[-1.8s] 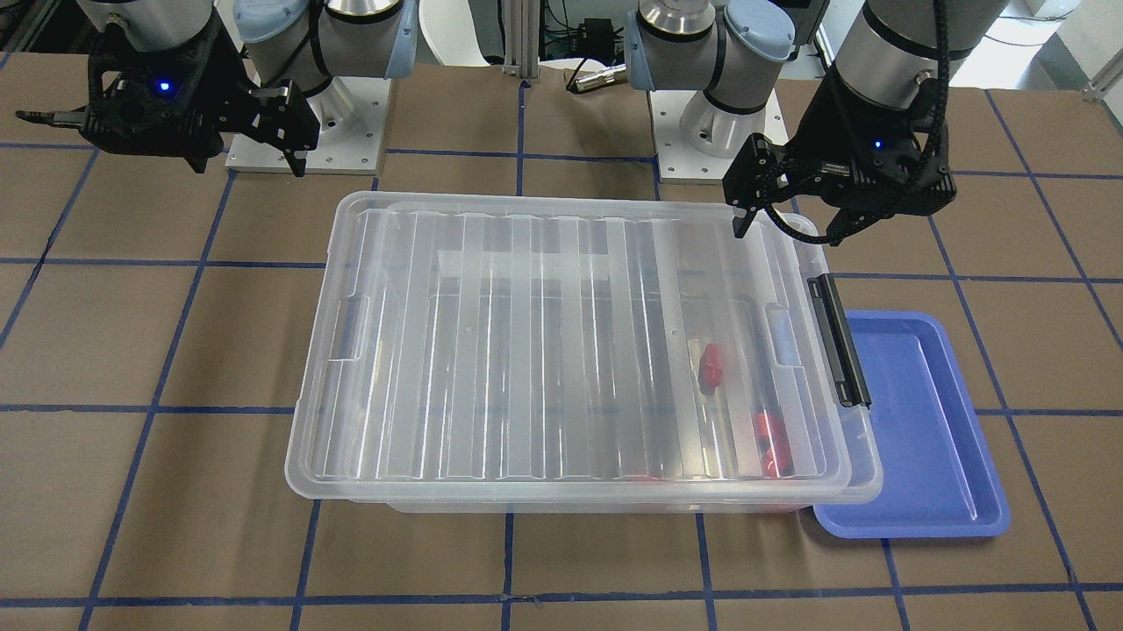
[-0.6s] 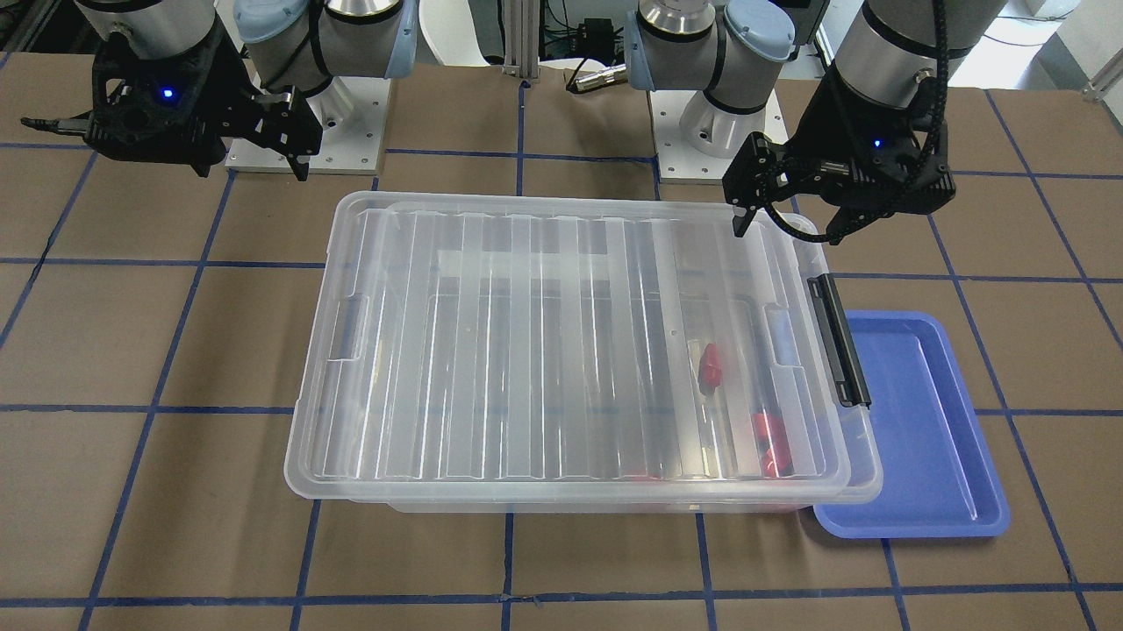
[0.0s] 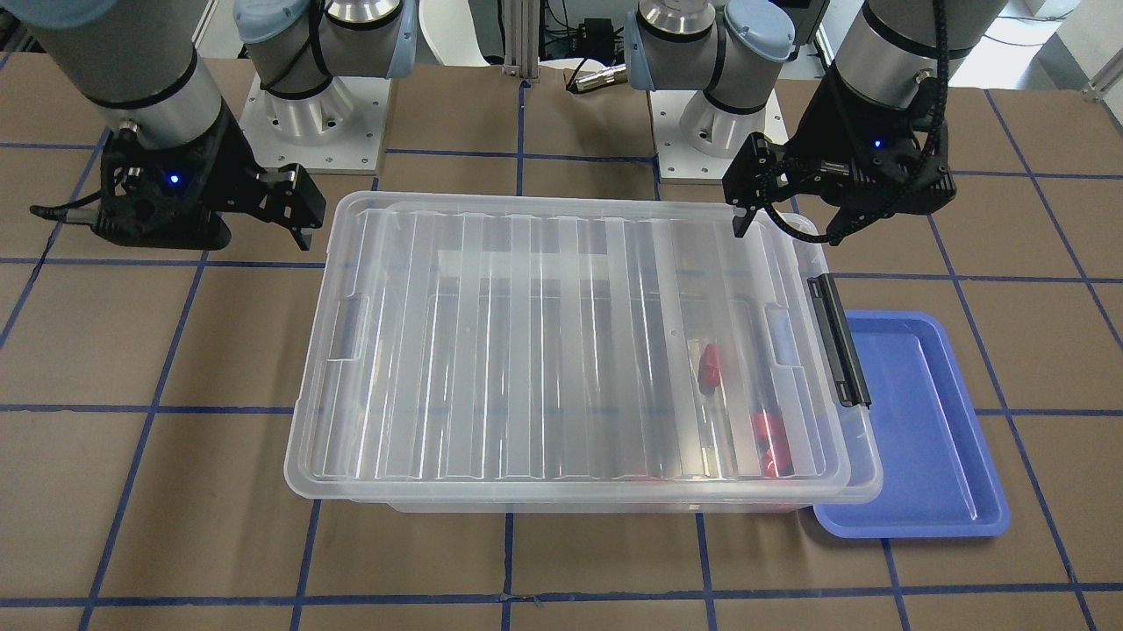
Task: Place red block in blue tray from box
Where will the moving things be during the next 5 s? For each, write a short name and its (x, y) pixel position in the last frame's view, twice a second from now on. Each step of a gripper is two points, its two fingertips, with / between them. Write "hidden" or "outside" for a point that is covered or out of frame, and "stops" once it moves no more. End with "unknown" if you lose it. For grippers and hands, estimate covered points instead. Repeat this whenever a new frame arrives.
clear plastic box lid: (565, 344) (565, 344) (565, 344) (565, 344) (565, 344) (558, 344) (527, 344) (496, 344) (466, 343) (438, 341) (417, 339)
robot's right gripper: (304, 242)/(216, 238) (317, 300)/(233, 298) (323, 340)/(242, 338) (330, 345)/(252, 343) (330, 355)/(251, 354) (318, 363)/(238, 361) (284, 366)/(203, 365) (245, 367)/(163, 366) (216, 366)/(133, 365) (182, 364)/(97, 365) (161, 362)/(75, 364)

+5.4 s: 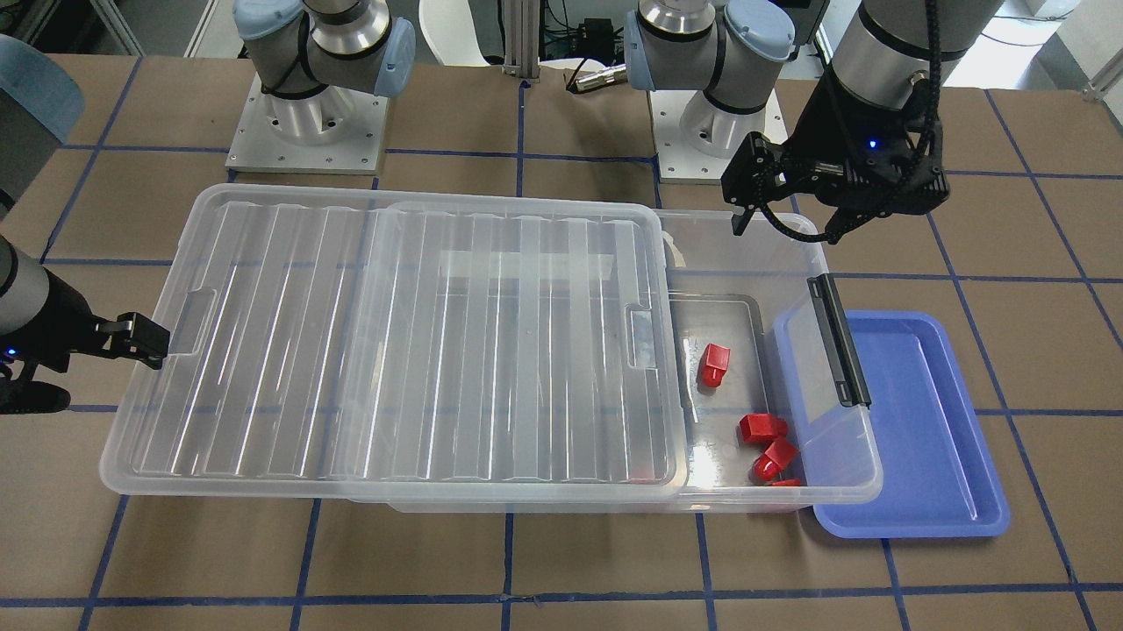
red block: (714, 365) (714, 365) (714, 365) (714, 365) (714, 365) (714, 365) (714, 365) (714, 365) (714, 365) (722, 357) (732, 347)
robot's left gripper: (824, 240)/(739, 232) (808, 287)/(730, 278) (780, 316)/(711, 303) (776, 334)/(711, 320) (766, 340)/(704, 325) (758, 338)/(697, 324) (751, 343)/(692, 329) (743, 348)/(686, 335) (735, 354)/(688, 342) (721, 354)/(700, 349) (734, 355)/(713, 350)
robot's right gripper: (155, 360)/(68, 362) (154, 359)/(66, 361) (146, 330)/(53, 331) (161, 243)/(65, 241) (240, 207)/(147, 203) (285, 197)/(195, 196) (298, 195)/(210, 196) stops

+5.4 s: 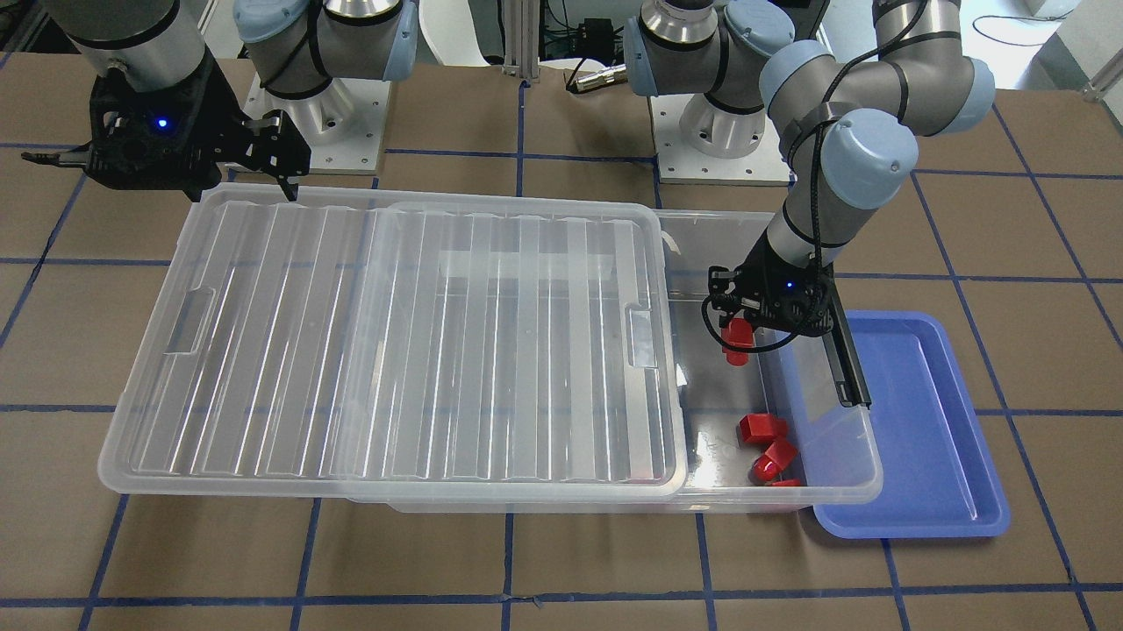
clear plastic box lid: (409, 338) (409, 338) (409, 338) (409, 338) (409, 338) (409, 338) (409, 338) (412, 339) (428, 340) (473, 343) (517, 344)
red block: (739, 340) (795, 292) (836, 324) (875, 367) (897, 397) (887, 398) stops
robot's left gripper: (746, 328)/(723, 324) (800, 274)/(773, 269) (905, 290)/(881, 286) (923, 357)/(902, 354) (899, 385)/(880, 382) (911, 391)/(875, 387) (961, 357)/(890, 345) (900, 280)/(815, 269) (837, 255)/(749, 245) (836, 250)/(748, 241) (836, 236)/(750, 232)
robot's right gripper: (291, 195)/(204, 195) (291, 196)/(203, 195) (245, 209)/(156, 205) (140, 235)/(50, 233) (110, 284)/(22, 286) (125, 303)/(43, 305) (146, 305)/(67, 307) (157, 305)/(78, 309) (176, 308)/(98, 313) (221, 315)/(145, 314) (270, 317)/(195, 312)

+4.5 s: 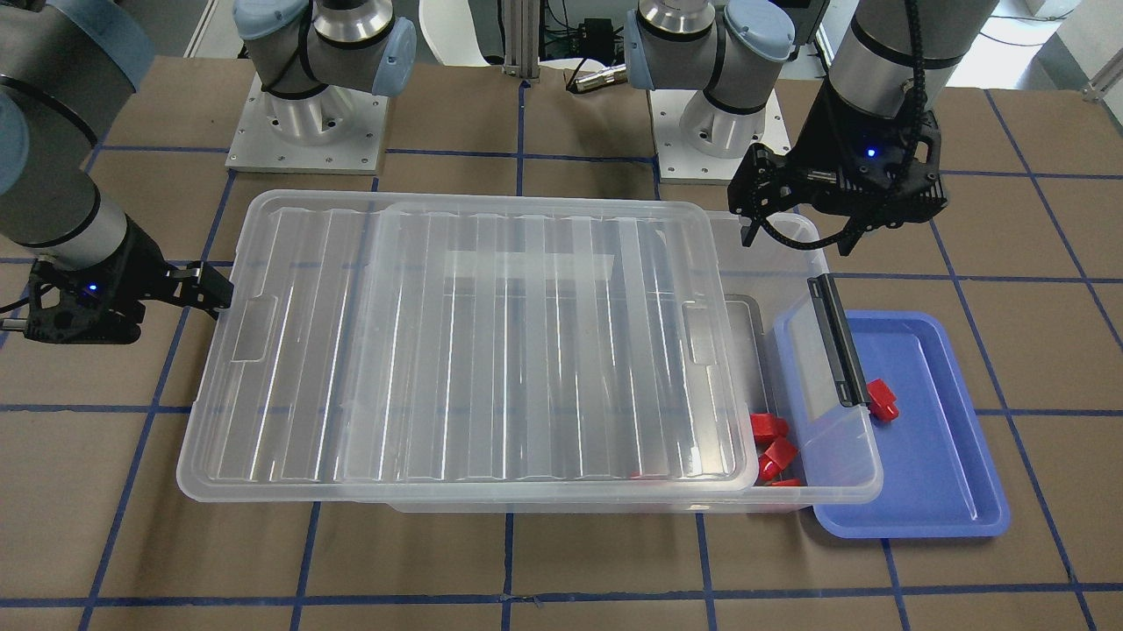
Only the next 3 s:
clear plastic box lid: (474, 344) (517, 344) (551, 344) (561, 344) stops
robot's right gripper: (222, 315)/(146, 314) (271, 317)/(196, 312) (307, 320)/(233, 313) (305, 328)/(229, 322) (285, 272)/(201, 265) (290, 201)/(203, 194) (303, 196)/(218, 190)

